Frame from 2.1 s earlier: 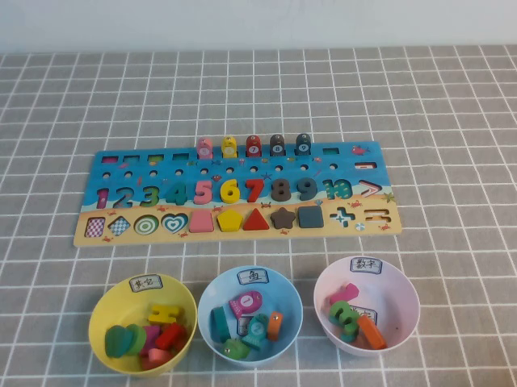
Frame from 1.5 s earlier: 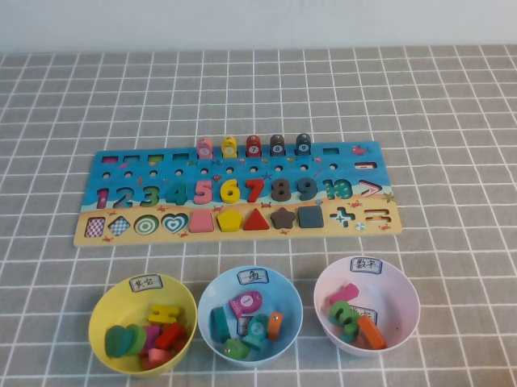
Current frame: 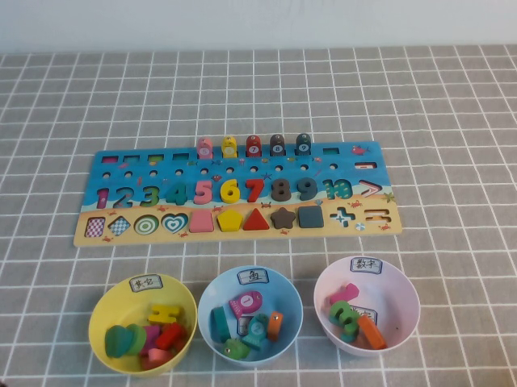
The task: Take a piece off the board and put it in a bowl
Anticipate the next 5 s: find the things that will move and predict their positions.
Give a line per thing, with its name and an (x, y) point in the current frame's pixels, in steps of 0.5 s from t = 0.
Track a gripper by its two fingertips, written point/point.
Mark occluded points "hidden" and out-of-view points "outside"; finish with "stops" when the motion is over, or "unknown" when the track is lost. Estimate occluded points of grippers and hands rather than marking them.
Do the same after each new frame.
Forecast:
robot's left gripper: outside (52, 286)/(52, 286) (84, 186)/(84, 186) (116, 145)/(116, 145) (161, 164)/(161, 164) (163, 161)/(163, 181) (181, 172)/(180, 196) (181, 176)/(180, 202) (178, 174)/(176, 204) (179, 175)/(177, 205) (180, 184)/(179, 212)

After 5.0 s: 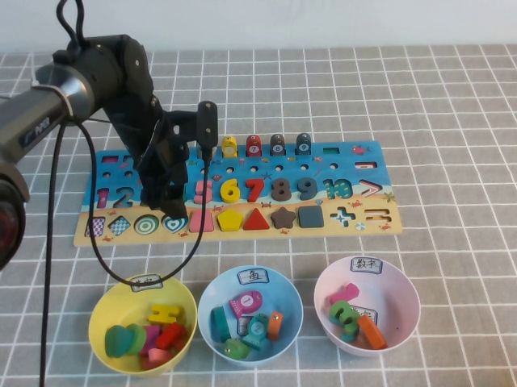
teal number 4 piece: (176, 193) (176, 193) hidden hidden hidden hidden hidden hidden hidden (168, 170) (154, 171)
robot's left gripper: (180, 184)/(179, 212) (181, 183)/(179, 212) (182, 179)/(181, 208) (181, 173)/(181, 202) (180, 178)/(180, 206) (180, 181)/(180, 208) (180, 185)/(179, 203) (180, 185)/(180, 203) (178, 179)/(178, 197) (167, 150)/(176, 166) (150, 133)/(170, 141)

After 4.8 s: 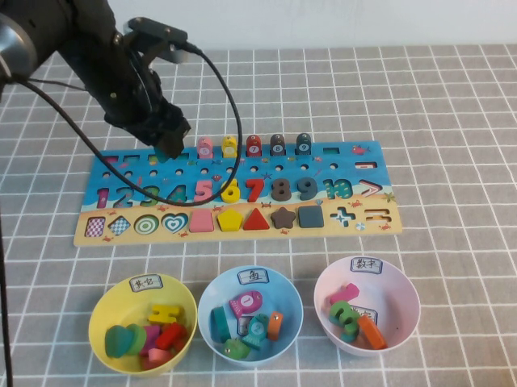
teal number 4 piece: (164, 150) (139, 203) (115, 256) (185, 302) (280, 320) (340, 309) (343, 311) (346, 313) stops
robot's left gripper: (154, 140)/(173, 149) (132, 133)/(154, 142) (86, 220)/(112, 231) (176, 277)/(200, 294) (282, 285)/(304, 304) (332, 275)/(356, 293) (344, 296)/(367, 314) (343, 295)/(365, 316) (346, 298)/(373, 323) (330, 280)/(331, 281) (272, 279)/(272, 279)

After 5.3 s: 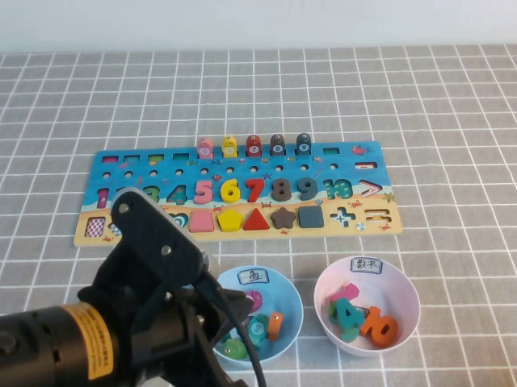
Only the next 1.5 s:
robot's left gripper: (243, 307)/(243, 307) (235, 278)/(235, 278) outside outside

